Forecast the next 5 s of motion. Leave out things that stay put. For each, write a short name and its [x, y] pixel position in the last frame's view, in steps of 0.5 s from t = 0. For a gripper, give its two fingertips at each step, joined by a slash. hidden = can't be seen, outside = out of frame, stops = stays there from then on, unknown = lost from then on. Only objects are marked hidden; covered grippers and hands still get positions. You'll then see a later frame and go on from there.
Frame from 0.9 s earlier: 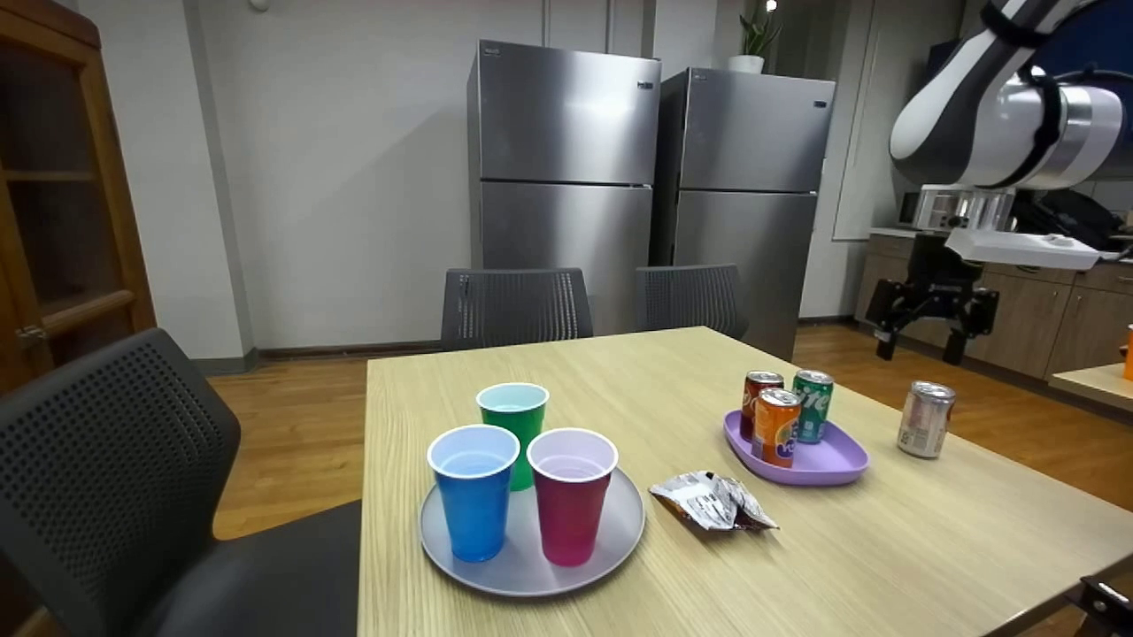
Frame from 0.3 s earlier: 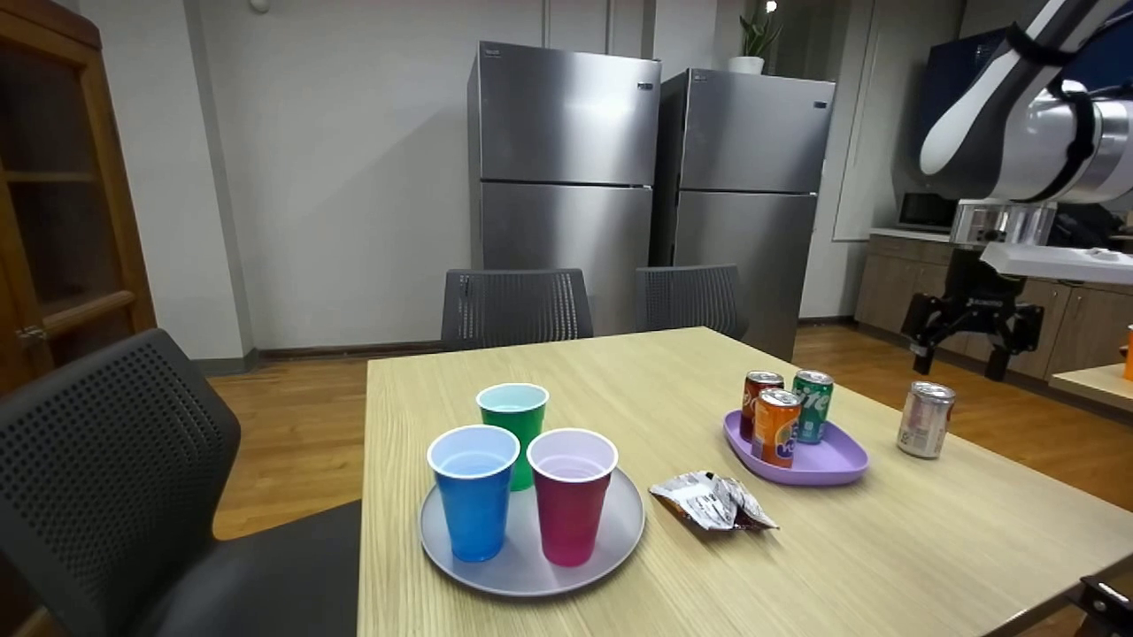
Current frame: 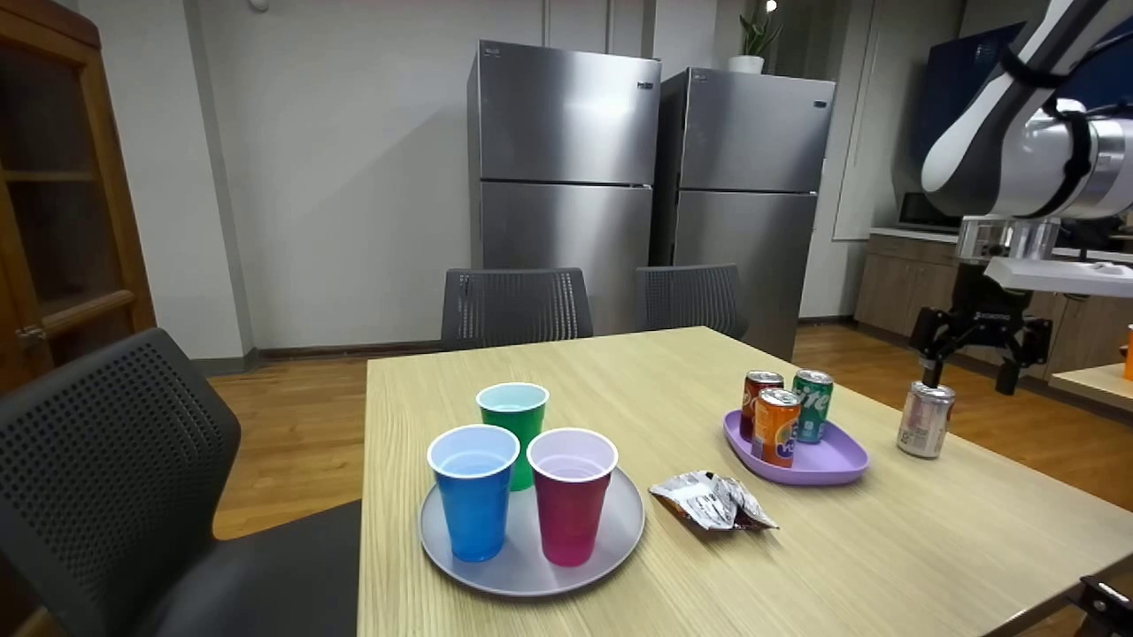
silver soda can: [926, 419] [926, 419] [926, 419] [926, 419] [924, 419] [924, 419] [909, 413] [893, 405] [876, 398] [857, 406] [837, 411]
gripper: [1002, 393]/[934, 387] [993, 405]/[926, 399] [981, 409]/[917, 404] [975, 406]/[912, 403] [957, 408]/[914, 405] [955, 408]/[914, 405] [953, 405]/[912, 402] [943, 388]/[902, 385] [910, 386]/[871, 383] [887, 391]/[849, 389] [865, 398]/[829, 397]

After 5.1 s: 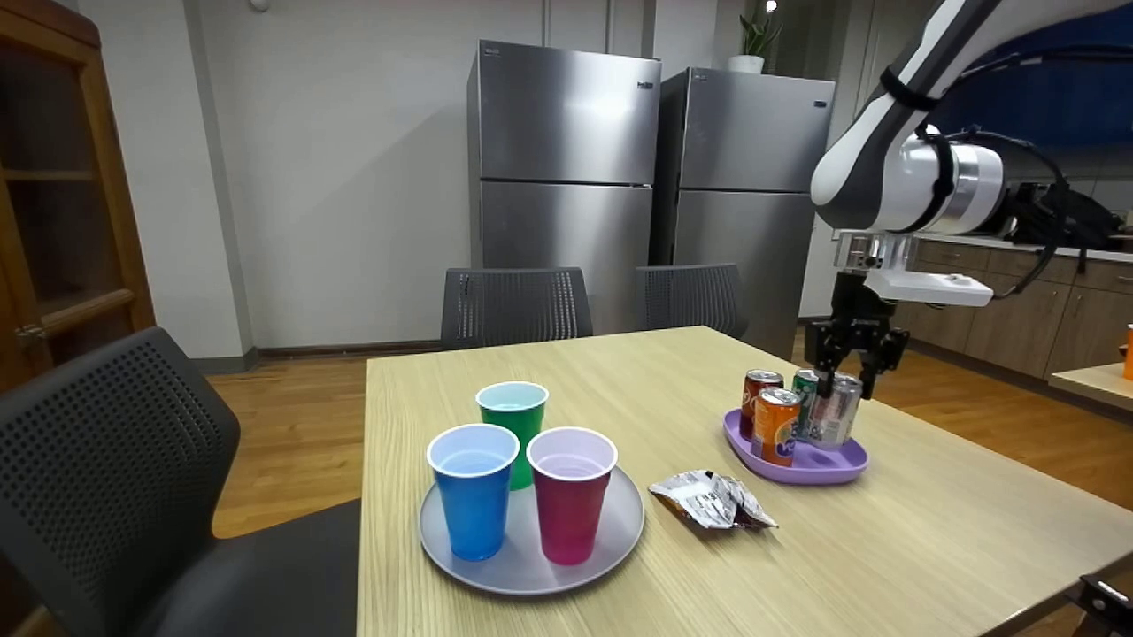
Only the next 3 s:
gripper: [862, 399]/[827, 398] [853, 407]/[818, 406] [853, 407]/[812, 406] [854, 383]/[803, 382] [859, 339]/[809, 338] stops

